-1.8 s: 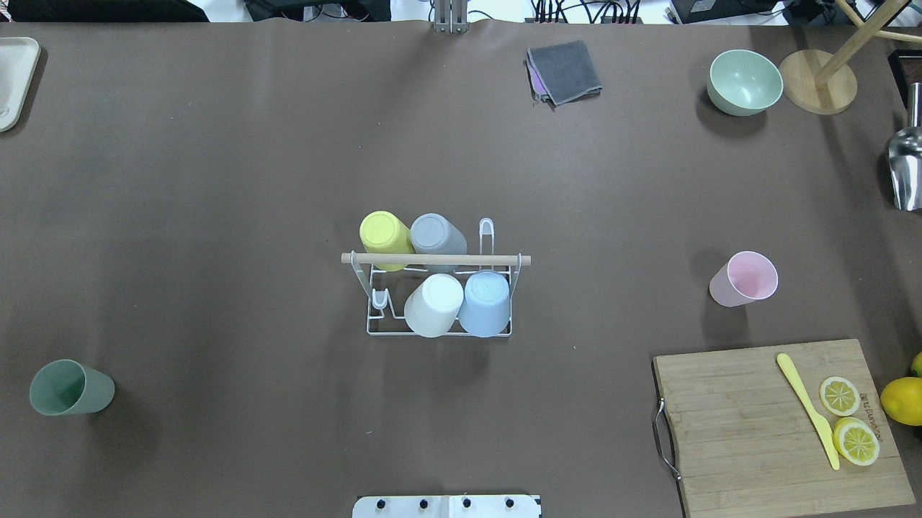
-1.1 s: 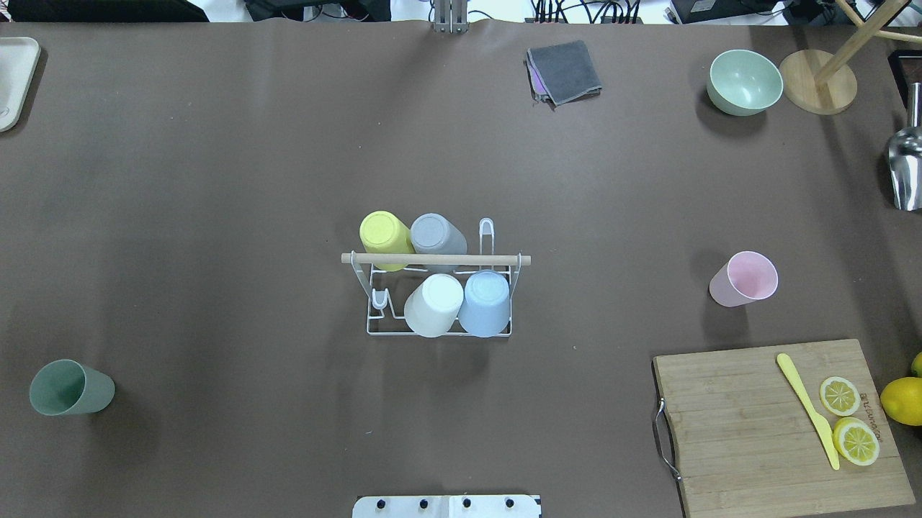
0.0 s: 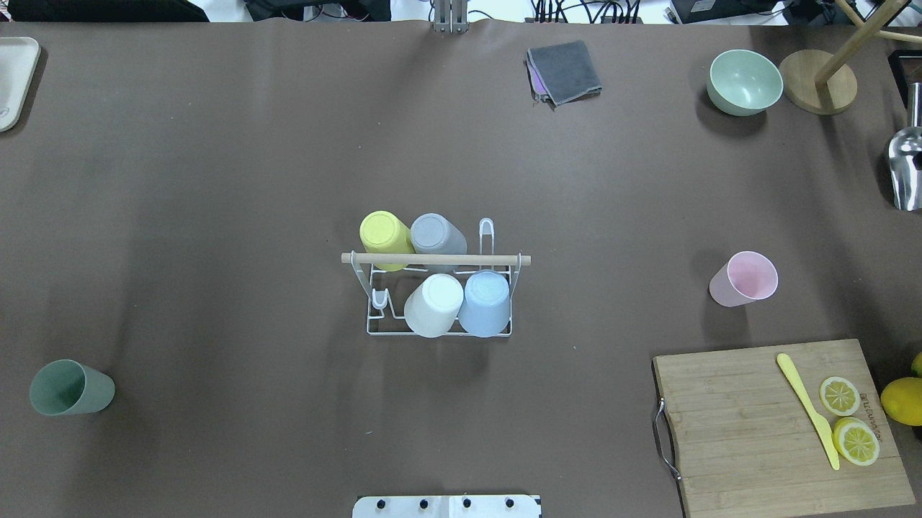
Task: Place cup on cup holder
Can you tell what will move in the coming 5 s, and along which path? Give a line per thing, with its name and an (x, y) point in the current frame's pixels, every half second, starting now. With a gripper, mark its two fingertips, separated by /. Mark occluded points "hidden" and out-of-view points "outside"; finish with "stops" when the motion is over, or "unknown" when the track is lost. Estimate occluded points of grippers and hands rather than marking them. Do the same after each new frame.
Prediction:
robot's left gripper: outside outside outside outside/(27, 78) outside/(54, 74) (9, 91)/(74, 90) (56, 136)/(120, 137) (93, 193)/(153, 198) (106, 232)/(167, 239) (74, 263)/(137, 270) (41, 289)/(105, 296)
robot's right gripper: (916, 162)/outside (857, 125)/(917, 130) (783, 154)/(838, 156) (757, 183)/(810, 185) (737, 198)/(791, 200) (722, 215)/(775, 215) (705, 234)/(757, 234) (703, 252)/(754, 251) (700, 264)/(751, 262) (707, 271)/(758, 270) (706, 280)/(757, 278)

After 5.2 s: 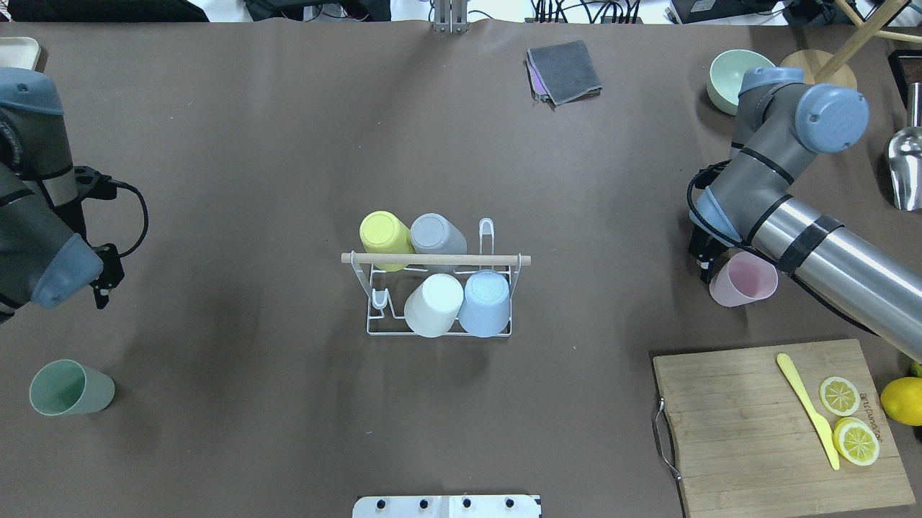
pink cup: (743, 279) (743, 279) (743, 279) (745, 275) (761, 244) (794, 196) (823, 171) (825, 190) (819, 197) stops
green cup: (71, 388) (71, 388) (71, 388) (71, 388) (71, 388) (71, 388) (71, 388) (71, 388) (71, 388) (63, 399) (55, 413)
robot's left gripper: (37, 296)/(101, 304) (42, 305)/(104, 314) (53, 311)/(114, 318) (58, 325)/(118, 332) (50, 340)/(110, 348) (56, 350)/(116, 358) (61, 365)/(120, 373) (58, 377)/(117, 386) (56, 385)/(115, 394) (62, 394)/(120, 404) (61, 405)/(113, 414)
robot's right gripper: (706, 283)/(756, 281) (707, 288)/(756, 287) (709, 292)/(753, 291) (711, 292)/(750, 291) (726, 258)/(764, 259) (758, 203)/(795, 204) (782, 181)/(818, 181) (789, 198)/(818, 195) (787, 206)/(810, 197) (780, 204)/(797, 191) (765, 204)/(774, 190)

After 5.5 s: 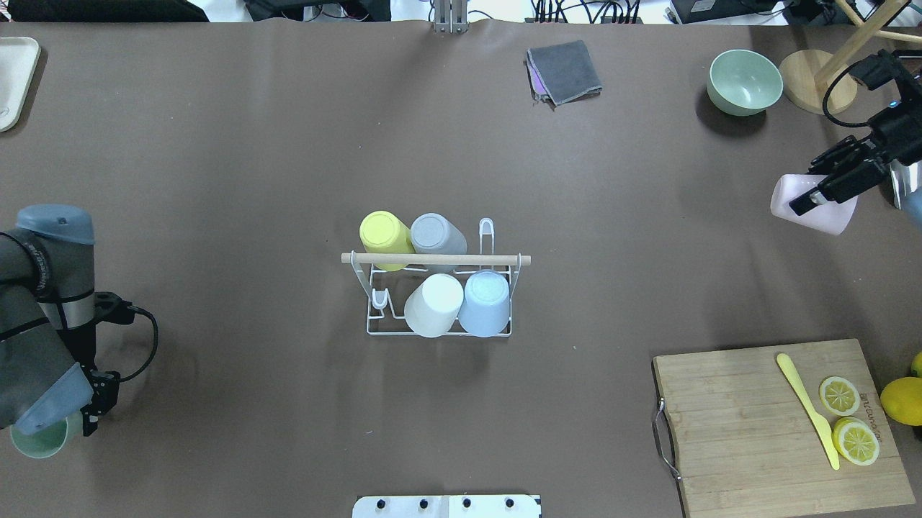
pink cup: (814, 204) (836, 204) (832, 181) (789, 142) (744, 129) (697, 134) (644, 143) (592, 152) (552, 158) (531, 163) (509, 167)
green cup: (46, 426) (45, 422) (55, 375) (71, 286) (68, 205) (74, 147) (92, 92) (109, 37) (142, 10) (201, 27) (260, 44)
robot's left gripper: (47, 421)/(89, 429) (45, 421)/(88, 429) (53, 381)/(96, 386) (70, 290)/(113, 291) (65, 202)/(108, 201) (74, 138)/(117, 137) (97, 77)/(138, 72) (103, 16)/(145, 10) outside outside (262, 21)/(303, 17)
robot's right gripper: (789, 210)/(784, 194) (826, 212)/(804, 195) (827, 193)/(792, 174) (785, 149)/(742, 130) (748, 138)/(701, 114) (684, 155)/(637, 128) (629, 163)/(585, 133) (592, 170)/(549, 137) (556, 173)/(514, 139) (536, 172)/(497, 139) (515, 183)/(478, 151)

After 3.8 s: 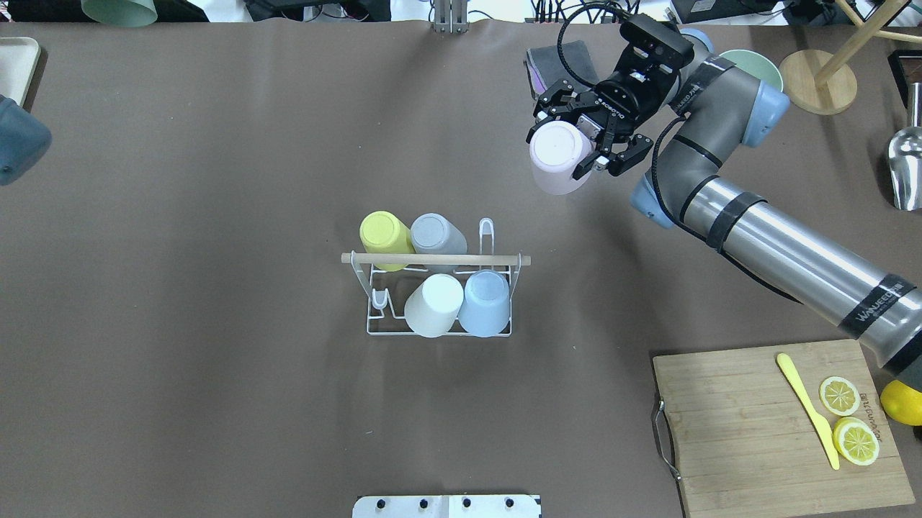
pink cup: (560, 157) (539, 161) (518, 165) (497, 172) (485, 195) (486, 214) (486, 221) (487, 227) (488, 233) stops
green cup: (120, 3) (178, 20) (237, 38) (287, 62) (300, 120) (315, 174) (327, 213) (339, 235) (351, 256) (360, 273) (359, 274)
robot's left gripper: outside outside (248, 14)/(288, 9) (277, 38)/(319, 36) (286, 92)/(328, 94) (298, 140)/(340, 144) (311, 199)/(356, 206) (322, 234)/(367, 242) (338, 240)/(383, 248) stops
robot's right gripper: (568, 176)/(526, 143) (543, 168)/(503, 135) (524, 179)/(486, 147) (498, 189)/(462, 157) (486, 214)/(450, 182) (491, 236)/(455, 205) (488, 239)/(452, 209) (497, 237)/(449, 196) (532, 216)/(484, 174) (604, 196)/(553, 157) (689, 187)/(632, 156)

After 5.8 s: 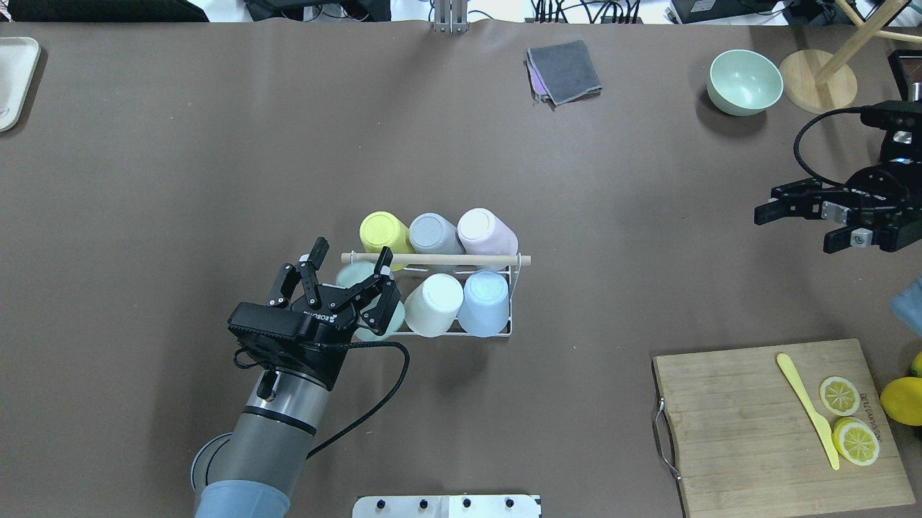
robot's left gripper: (331, 238)/(382, 246) (330, 237)/(392, 246) (294, 170)/(360, 174) (249, 105)/(316, 106) (206, 75)/(267, 78) (136, 84)/(192, 87) (78, 88)/(131, 90) (21, 93)/(75, 96) outside/(14, 125) outside outside
robot's right gripper: (817, 245)/(753, 218) (813, 245)/(774, 227) (829, 263)/(817, 261) (855, 276)/(857, 282) (873, 270)/(894, 290) (877, 273)/(910, 297) (892, 277)/outside (903, 264)/outside (918, 232)/outside stops

